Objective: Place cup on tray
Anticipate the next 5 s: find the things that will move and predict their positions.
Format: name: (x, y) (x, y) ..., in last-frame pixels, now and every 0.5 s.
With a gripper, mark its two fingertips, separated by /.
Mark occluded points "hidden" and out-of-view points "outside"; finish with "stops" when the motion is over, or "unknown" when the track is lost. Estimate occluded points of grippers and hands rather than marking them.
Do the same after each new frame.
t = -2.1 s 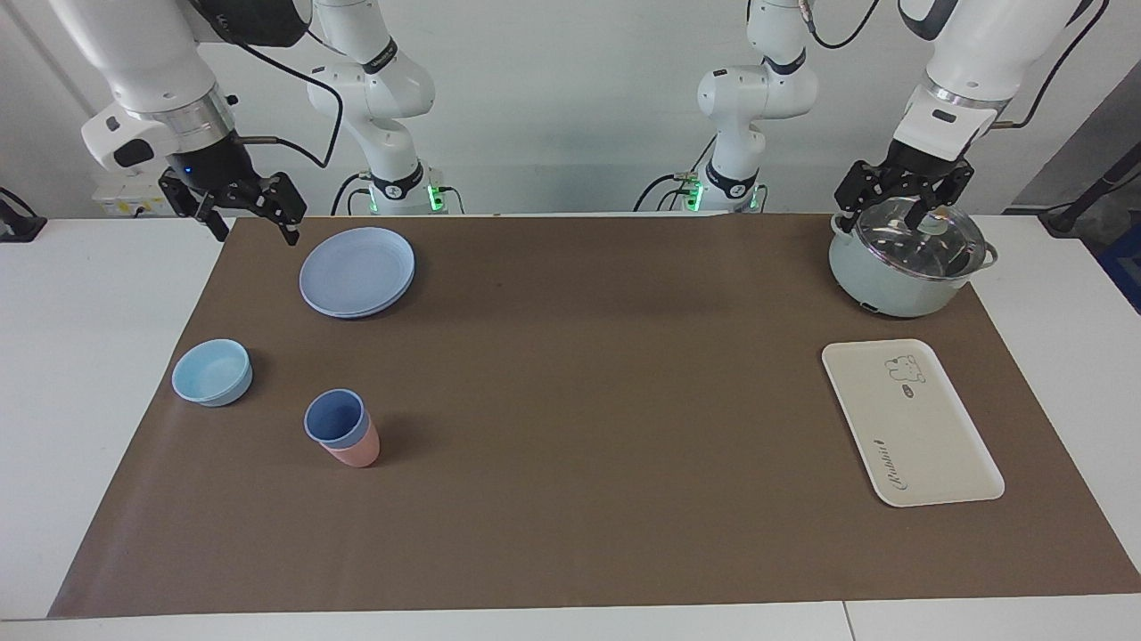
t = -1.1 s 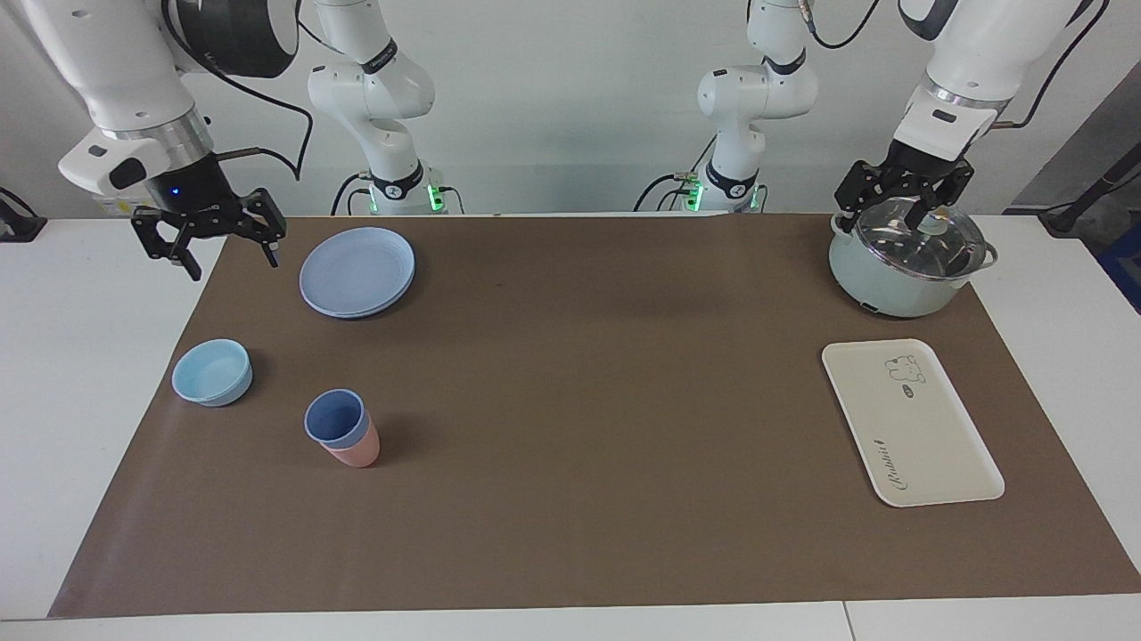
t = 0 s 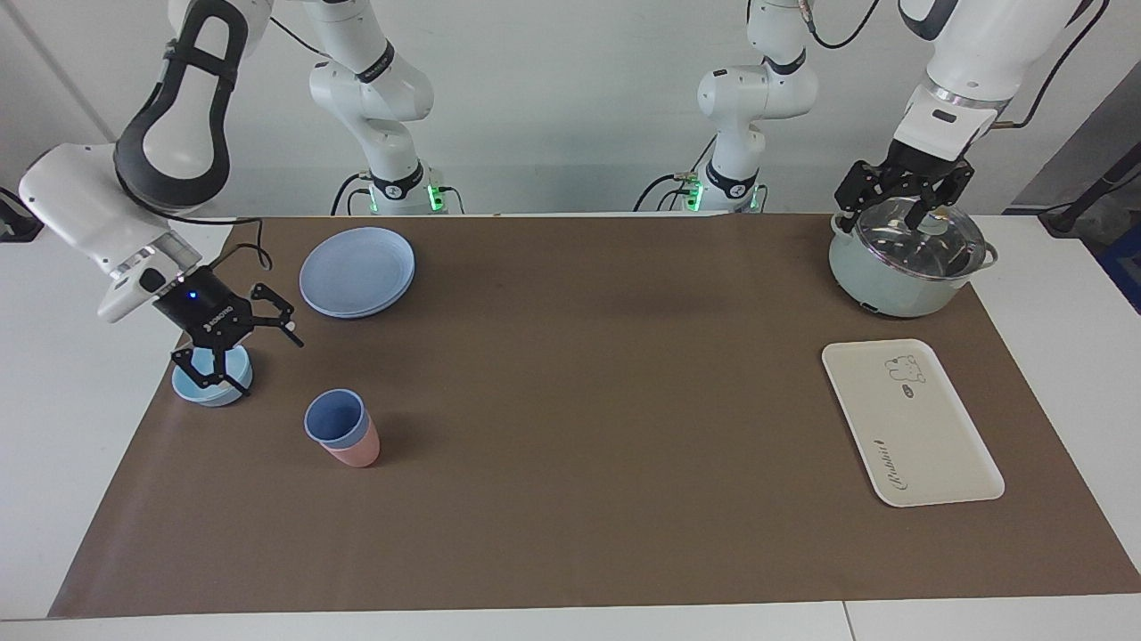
blue cup: (340, 424) (340, 424) (341, 424) (345, 425) (348, 423) (351, 422) (352, 409) (367, 365) (470, 313) (535, 288) (542, 280)
pink cup: (348, 434) (348, 434) (348, 435) (352, 436) (356, 436) (358, 435) (358, 422) (370, 379) (462, 325) (518, 301) (524, 294)
robot's left gripper: (849, 228)/(909, 225) (848, 228)/(909, 225) (848, 227)/(908, 224) (847, 227)/(908, 224) (847, 227)/(908, 224) (848, 228)/(909, 225) (852, 228)/(911, 227) (808, 226)/(855, 238) (682, 269)/(719, 283) (570, 293)/(609, 306) (549, 292)/(581, 303)
robot's right gripper: (250, 393)/(299, 349) (274, 433)/(316, 388) (302, 452)/(341, 406) (316, 456)/(353, 409) (338, 460)/(374, 414) (349, 460)/(382, 418) (349, 459)/(380, 420) (356, 405)/(391, 363) (460, 347)/(493, 308) (507, 326)/(534, 292) (513, 318)/(541, 284)

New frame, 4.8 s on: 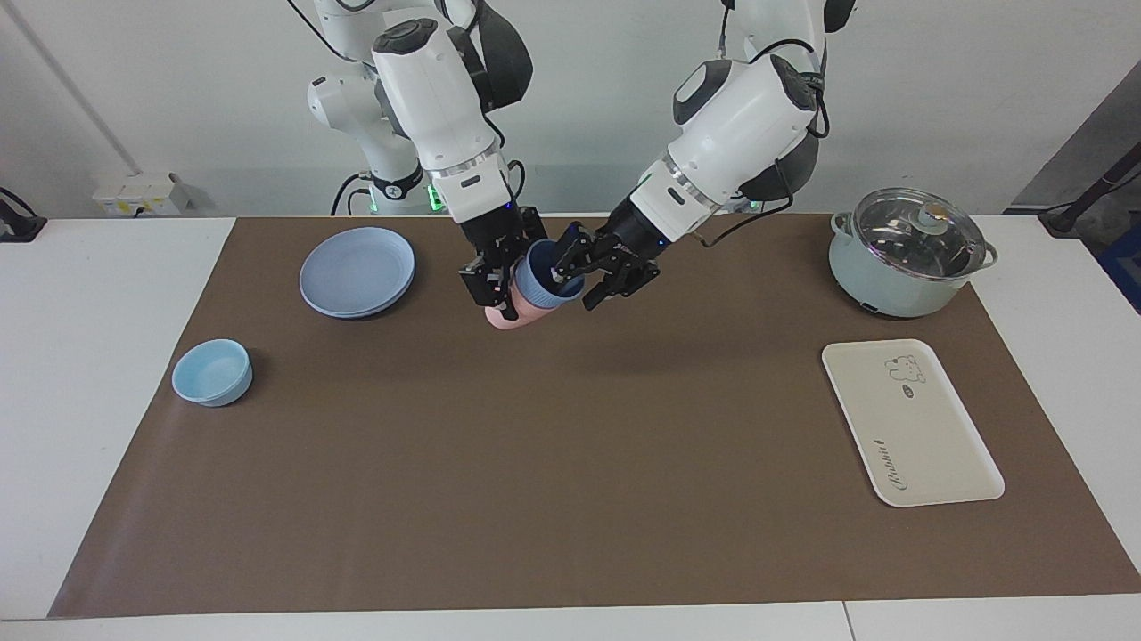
blue cup: (542, 280) (543, 280) (583, 282) (768, 318) (950, 338) (978, 375) (954, 399) (939, 408) stops
pink cup: (524, 294) (524, 295) (525, 293) (500, 303) (408, 347) (362, 400) (344, 423) (348, 425) stops
robot's left gripper: (548, 291)/(586, 304) (563, 293)/(568, 294) (585, 285)/(588, 287) (800, 323)/(803, 323) (991, 337)/(994, 337) (1011, 374)/(1014, 373) (981, 399)/(984, 398) (975, 402)/(1000, 396) (967, 369)/(1010, 363) (911, 294)/(974, 291) (876, 212)/(938, 211)
robot's right gripper: (513, 319)/(541, 284) (512, 321)/(539, 286) (514, 319)/(542, 284) (490, 330)/(521, 295) (399, 376)/(441, 333) (353, 433)/(392, 391) (339, 453)/(370, 411) (342, 451)/(372, 411) (350, 449)/(380, 410) (346, 448)/(379, 405) (346, 441)/(379, 395)

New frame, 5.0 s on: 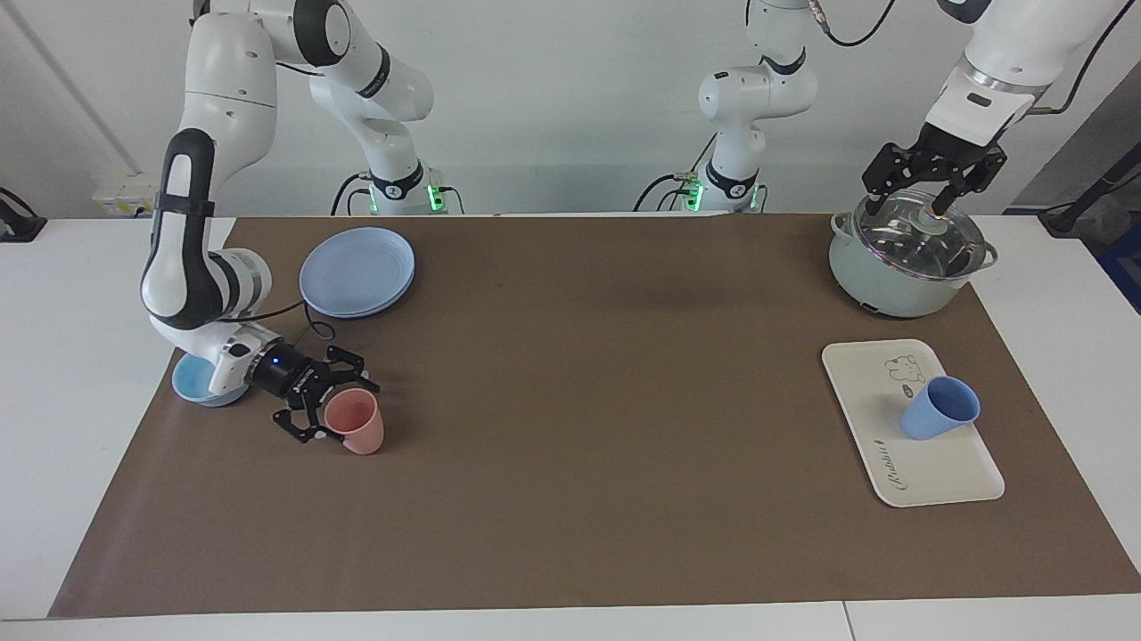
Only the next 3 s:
robot's left gripper: (874, 210)/(936, 210) (875, 203)/(937, 202) (871, 208)/(933, 208) (871, 248)/(933, 251) (852, 266)/(913, 269) (860, 249)/(924, 251) (863, 243)/(928, 245)
robot's right gripper: (345, 440)/(378, 394) (317, 414)/(355, 365) (288, 369)/(335, 321) (283, 346)/(344, 323) (249, 266)/(316, 261) (231, 213)/(297, 216) (269, 218)/(333, 224)

